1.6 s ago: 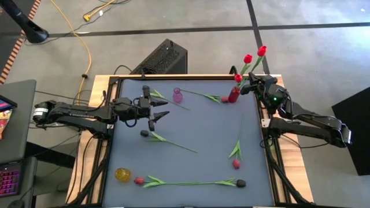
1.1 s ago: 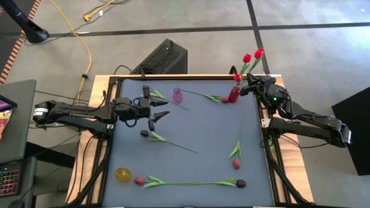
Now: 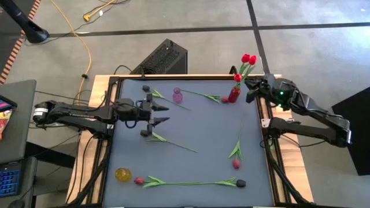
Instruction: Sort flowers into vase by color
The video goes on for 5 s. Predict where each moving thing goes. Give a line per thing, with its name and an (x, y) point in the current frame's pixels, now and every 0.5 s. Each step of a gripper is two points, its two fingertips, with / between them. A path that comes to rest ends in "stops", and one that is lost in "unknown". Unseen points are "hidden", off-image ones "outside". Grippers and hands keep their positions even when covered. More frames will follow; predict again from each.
black tulip: (164, 140) (164, 140) (164, 140) (164, 140) (164, 140) (164, 141) (163, 141) (164, 138) (165, 136) (162, 127) (161, 127)
robot's left gripper: (169, 110)/(169, 118) (166, 125)/(165, 132) (171, 134)/(170, 141) (172, 140)/(170, 147) (167, 140)/(165, 146) (164, 139)/(162, 146) (164, 141)/(164, 142) (169, 137)/(169, 137) (169, 134)/(169, 134) (161, 126)/(161, 126) (160, 127)/(160, 127)
robot's right gripper: (244, 82)/(245, 81) (241, 102)/(242, 101) (235, 126)/(236, 125) (232, 143)/(232, 141) (227, 146)/(228, 145) (224, 145)/(224, 143) (223, 145)/(223, 143) (221, 145)/(221, 144) (213, 142)/(213, 140) (201, 129)/(201, 127) (185, 130)/(185, 123)

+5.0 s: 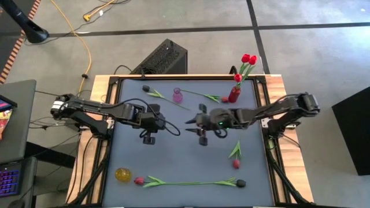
black tulip: (161, 127) (161, 127) (161, 127) (161, 126) (162, 124) (162, 120) (164, 114) (165, 112) (168, 96) (161, 92) (159, 91)
robot's left gripper: (160, 127)/(160, 127) (160, 127)/(160, 127) (160, 127)/(160, 127) (160, 126)/(160, 127) (162, 124)/(161, 128) (164, 111)/(164, 120) (155, 106)/(156, 115) (152, 97)/(154, 106) (154, 101)/(155, 109) (168, 103)/(169, 111) (173, 99)/(174, 106)
robot's right gripper: (185, 130)/(185, 123) (180, 132)/(181, 122) (182, 129)/(183, 123) (183, 126)/(183, 126) (185, 127)/(185, 126) (186, 127)/(186, 127) (188, 126)/(188, 125) (192, 127)/(192, 126) (192, 113)/(192, 112) (184, 110)/(184, 110) (182, 110)/(182, 109)

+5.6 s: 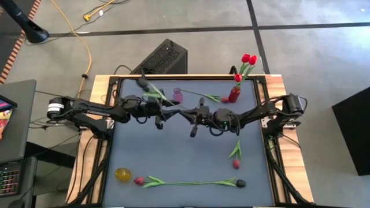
black tulip: (157, 94) (157, 95) (158, 95) (158, 96) (167, 81) (164, 68) (168, 70) (169, 72) (173, 77) (177, 84) (182, 85)
robot's left gripper: (179, 103)/(179, 110) (179, 103)/(179, 107) (179, 104)/(179, 104) (179, 101)/(179, 101) (180, 85)/(180, 85) (172, 74)/(172, 74) (175, 79)/(175, 79) (174, 82)/(174, 82) (177, 86)/(177, 87) (173, 86)/(176, 91) (169, 90)/(171, 95)
robot's right gripper: (179, 112)/(179, 111) (179, 111)/(179, 111) (179, 111)/(180, 110) (179, 111)/(180, 108) (193, 112)/(197, 104) (201, 116)/(205, 107) stops

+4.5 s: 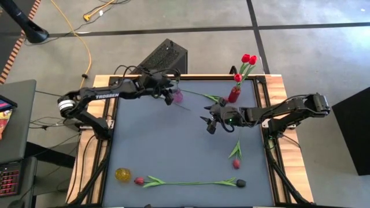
robot's left gripper: (173, 86)/(176, 91) (169, 90)/(171, 95) (165, 92)/(167, 98) (162, 95)/(163, 101) (162, 101)/(162, 107) (161, 99)/(159, 105) (160, 102)/(158, 107) (146, 102)/(147, 105) (138, 90)/(140, 93) (147, 81)/(151, 84) (151, 80)/(157, 82)

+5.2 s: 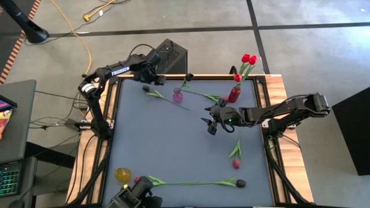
black tulip: (162, 97) (162, 97) (162, 97) (162, 97) (162, 97) (161, 98) (158, 90) (156, 76) (155, 62) (164, 52) (168, 58)
robot's left gripper: (151, 84)/(158, 85) (151, 87)/(157, 86) (149, 90)/(156, 88) (156, 95)/(162, 92) (159, 101)/(165, 98) (161, 99)/(162, 99) (159, 96)/(159, 96) (156, 85)/(156, 85) (155, 67)/(155, 67) (166, 54)/(166, 54) (169, 60)/(169, 60)
robot's right gripper: (201, 119)/(204, 110) (200, 123)/(204, 113) (200, 126)/(203, 116) (201, 125)/(203, 116) (202, 126)/(204, 116) (202, 126)/(204, 116) (202, 126)/(204, 116) (202, 126)/(204, 116) (202, 128)/(204, 118) (200, 127)/(203, 117) (199, 124)/(202, 114)

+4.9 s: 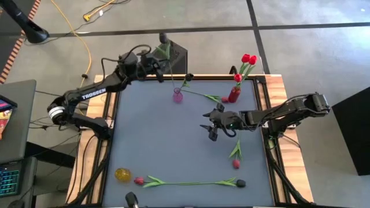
black tulip: (167, 57) (171, 62) (173, 65) (173, 70) (172, 75) (168, 75) stops
robot's left gripper: (169, 60)/(169, 60) (173, 63)/(173, 63) (175, 67)/(175, 67) (173, 72)/(173, 72) (174, 75)/(175, 76) (173, 80)/(175, 85) (167, 81)/(169, 87) (158, 87)/(160, 94) (155, 101)/(157, 108) (168, 126)/(167, 134) (187, 165)/(185, 173)
robot's right gripper: (200, 125)/(203, 116) (198, 116)/(202, 107) (199, 112)/(203, 103) (199, 112)/(203, 103) (199, 112)/(203, 103) (199, 112)/(203, 104) (199, 112)/(203, 104) (199, 112)/(203, 104) (197, 122)/(200, 113) (200, 145)/(200, 134) (204, 159)/(205, 149)

